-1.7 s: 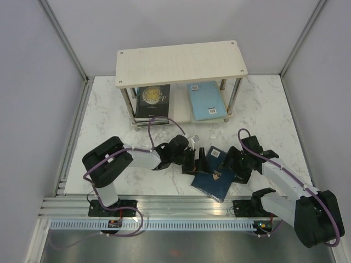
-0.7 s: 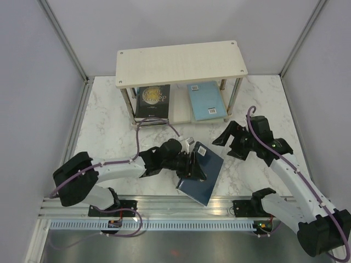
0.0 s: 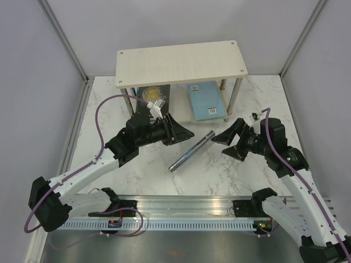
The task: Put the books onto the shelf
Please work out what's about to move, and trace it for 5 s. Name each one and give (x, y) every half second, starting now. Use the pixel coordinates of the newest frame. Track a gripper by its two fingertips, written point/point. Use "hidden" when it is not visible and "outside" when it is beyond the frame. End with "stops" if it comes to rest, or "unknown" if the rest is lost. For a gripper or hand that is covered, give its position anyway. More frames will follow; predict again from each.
dark blue Wuthering Heights book: (192, 151) (196, 167) (197, 170) (198, 170) (186, 171) (182, 173) (181, 176) (178, 176) (175, 176) (172, 167) (173, 152)
robot's left gripper: (190, 136)/(194, 134) (188, 137)/(193, 136) (167, 172)/(179, 168) (171, 172)/(183, 168) (183, 151)/(195, 149) (178, 151)/(190, 150) (153, 181)/(166, 177) (164, 179)/(173, 172) (169, 173)/(170, 171) (163, 163)/(165, 161) (164, 146)/(165, 145)
robot's right gripper: (213, 139)/(222, 150) (213, 148)/(223, 160) (217, 158)/(233, 166) (211, 164)/(223, 171) (189, 178)/(199, 179) (194, 175)/(209, 173) (191, 165)/(206, 166) (181, 162)/(192, 165) (184, 167)/(191, 169) (194, 154)/(204, 158) (196, 149)/(203, 156)

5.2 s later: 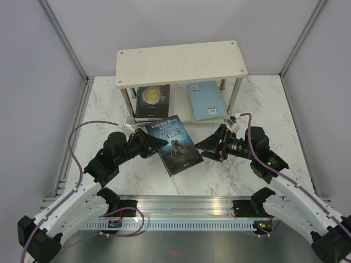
dark blue Wuthering Heights book: (174, 145) (173, 141) (175, 137) (182, 128) (191, 117) (200, 106) (207, 98) stops
robot's left gripper: (166, 143)/(167, 141) (164, 142)/(166, 140) (165, 136)/(166, 134) (171, 128)/(171, 126) (172, 128)/(176, 119) (156, 132)/(162, 123) (150, 140)/(157, 132) (151, 139)/(160, 132) (150, 138)/(161, 131) (126, 134)/(144, 127) (109, 147)/(126, 140)
robot's right gripper: (195, 145)/(201, 153) (197, 146)/(203, 153) (196, 141)/(199, 150) (198, 138)/(197, 140) (198, 135)/(198, 137) (211, 115)/(211, 118) (218, 102)/(218, 105) (218, 99)/(219, 111) (228, 108)/(232, 123) (229, 124)/(238, 137) (226, 135)/(234, 148)

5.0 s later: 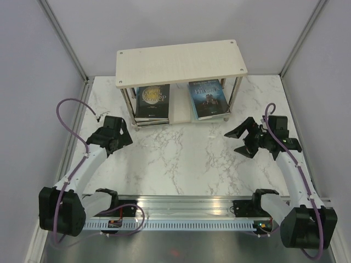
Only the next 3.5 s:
robot's left gripper: (108, 149)/(126, 141) (110, 144)/(127, 139) (113, 128)/(130, 125) (118, 127)/(134, 128) stops
robot's right gripper: (226, 135)/(235, 149) (228, 138)/(239, 151) (230, 131)/(242, 144) (228, 134)/(241, 145) (230, 134)/(247, 133) (233, 134)/(251, 134) (239, 129)/(257, 130) (238, 125)/(255, 125)

